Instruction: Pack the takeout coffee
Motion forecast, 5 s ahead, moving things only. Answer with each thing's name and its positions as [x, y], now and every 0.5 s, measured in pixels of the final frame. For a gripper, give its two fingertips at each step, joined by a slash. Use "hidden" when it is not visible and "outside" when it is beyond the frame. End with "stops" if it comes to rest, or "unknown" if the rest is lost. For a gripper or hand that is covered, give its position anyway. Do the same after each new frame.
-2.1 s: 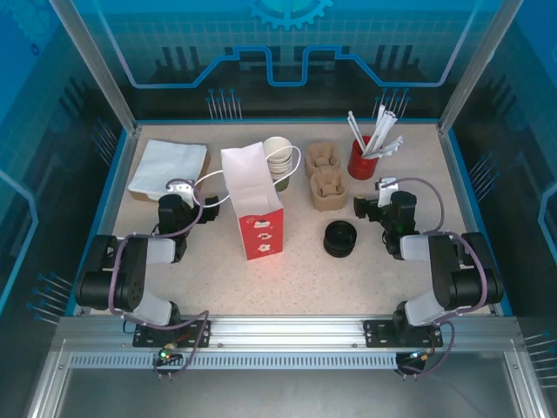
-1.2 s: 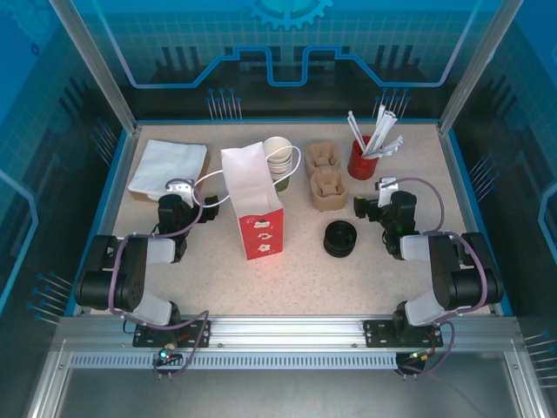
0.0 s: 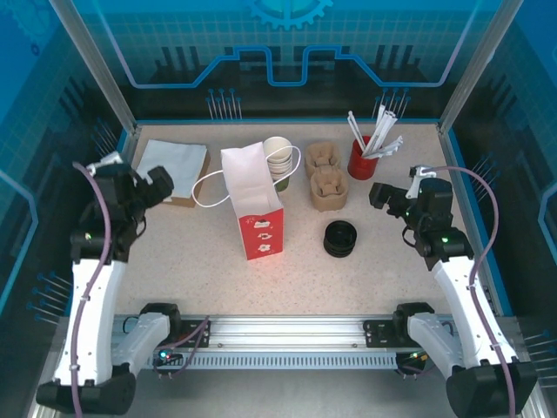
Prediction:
red and white paper bag: [253, 199] [253, 199] [253, 199] [240, 190] [227, 181] [221, 171] [220, 162] [220, 156] stops
robot's left gripper: [126, 193]/[159, 175] [191, 162]/[221, 153] [215, 162]/[230, 160] [218, 153]/[219, 153] [206, 139]/[206, 139] [211, 122]/[211, 122] [204, 110]/[206, 109] [195, 108]/[212, 103] [171, 145]/[198, 139] [183, 210]/[207, 197] [193, 225]/[212, 207]
robot's right gripper: [378, 187]/[408, 194] [369, 193]/[398, 202] [370, 193]/[399, 204] [370, 193]/[399, 204] [372, 193]/[401, 204] [372, 193]/[400, 205] [371, 193]/[400, 205] [371, 195]/[400, 207] [354, 184]/[382, 192] [312, 157]/[333, 163] [284, 144]/[300, 149]

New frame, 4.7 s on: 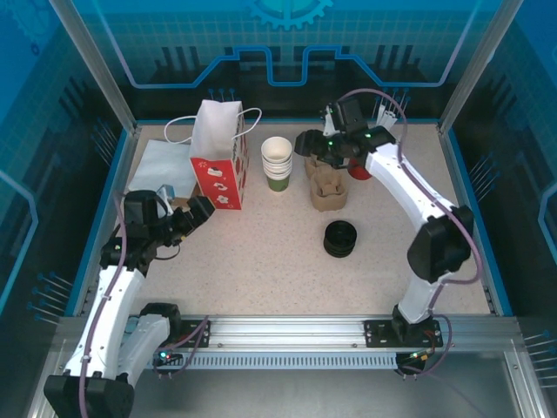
green paper cup: [277, 154] [277, 154] [277, 154] [275, 152] [274, 145] [278, 135] [283, 131] [291, 180] [284, 219] [275, 229] [270, 235]
robot's right gripper: [298, 149]/[316, 155] [283, 145]/[297, 150] [286, 150]/[293, 152] [289, 148]/[290, 148] [289, 138]/[290, 138] [292, 132]/[292, 132] [300, 121]/[301, 121] [316, 169]/[316, 169] [298, 215]/[299, 215] [291, 222]/[292, 222] [289, 226]/[295, 227]

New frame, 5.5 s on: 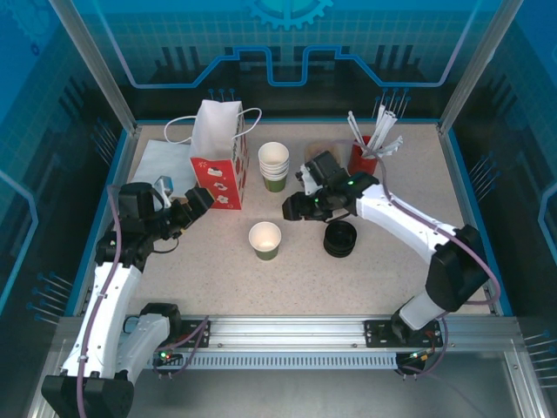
green paper cup: [265, 240] [265, 240] [265, 240] [268, 240] [276, 234] stops
black plastic lid: [340, 234] [340, 234] [340, 234] [340, 234] [340, 234] [340, 234] [340, 234] [340, 233] [341, 231] [342, 224] [339, 207]
robot's left gripper: [193, 216]/[211, 198] [218, 233]/[234, 213] [243, 250]/[260, 226] [255, 249]/[271, 226] [265, 242]/[282, 220] [250, 229]/[273, 212] [230, 222]/[257, 209] [229, 222]/[256, 210] [227, 219]/[254, 209] [225, 208]/[252, 202] [227, 182]/[251, 189]
robot's right gripper: [286, 215]/[301, 215] [341, 211]/[361, 213] [355, 223]/[380, 227] [355, 223]/[380, 227] [356, 226]/[379, 229] [352, 231]/[369, 234] [349, 234]/[358, 235] [351, 232]/[357, 232] [352, 232]/[357, 233] [354, 227]/[358, 228] [350, 211]/[353, 213]

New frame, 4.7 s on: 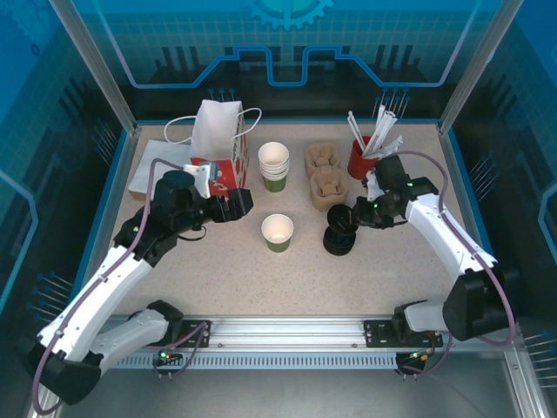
black plastic lid: [342, 219] [338, 199] [333, 180] [334, 170] [336, 163] [333, 165] [330, 167] [327, 169] [326, 171] [320, 178] [303, 194]
robot's left gripper: [225, 198]/[251, 196] [231, 173]/[255, 186] [258, 160]/[275, 192] [300, 150]/[310, 189] [320, 147]/[324, 186] [326, 148]/[327, 184] [327, 151]/[327, 185] [327, 154]/[326, 187] [327, 157]/[326, 187] [324, 163]/[323, 192] [296, 178]/[298, 207]
robot's right gripper: [353, 221]/[358, 222] [347, 203]/[350, 206] [340, 186]/[342, 189] [340, 179]/[341, 183] [340, 175]/[341, 180] [337, 177]/[337, 181] [334, 179]/[334, 183] [331, 181]/[332, 185] [329, 182]/[330, 187] [329, 182]/[332, 194] [353, 198]/[364, 209]

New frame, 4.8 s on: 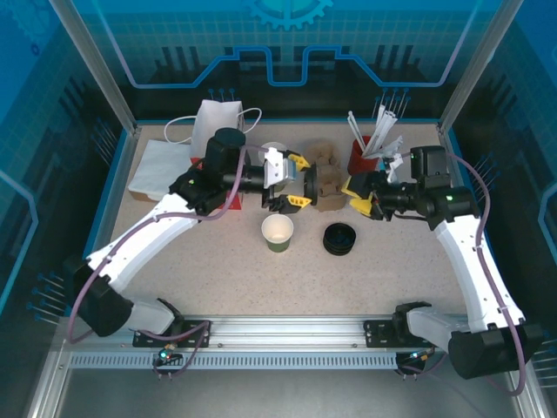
black plastic lid: [311, 185] [290, 209] [274, 229] [275, 228] [276, 227] stops
robot's left gripper: [310, 171]/[310, 200] [281, 193]/[283, 221] [275, 214]/[274, 238] [276, 216]/[274, 238] [276, 215]/[273, 236] [276, 216]/[273, 237] [277, 215]/[274, 236] [277, 217]/[274, 237] stops
robot's right gripper: [343, 189]/[351, 202] [369, 210]/[388, 219] [372, 223]/[405, 231] [374, 223]/[407, 231] [375, 223]/[408, 231] [377, 224]/[409, 232] stops

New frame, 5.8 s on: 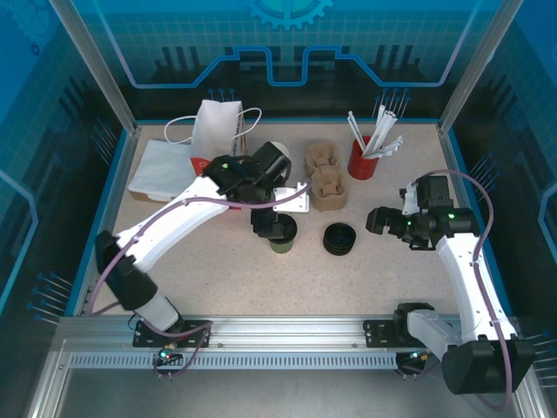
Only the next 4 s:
robot's left gripper: [281, 198]/[280, 230] [249, 205]/[270, 226] [243, 226]/[264, 221] [255, 228]/[273, 221] [256, 231]/[272, 225] stops
robot's right gripper: [371, 224]/[401, 233] [349, 227]/[373, 233] [310, 227]/[333, 228] [294, 226]/[313, 226] [290, 224]/[305, 224] [290, 226]/[303, 227] stops

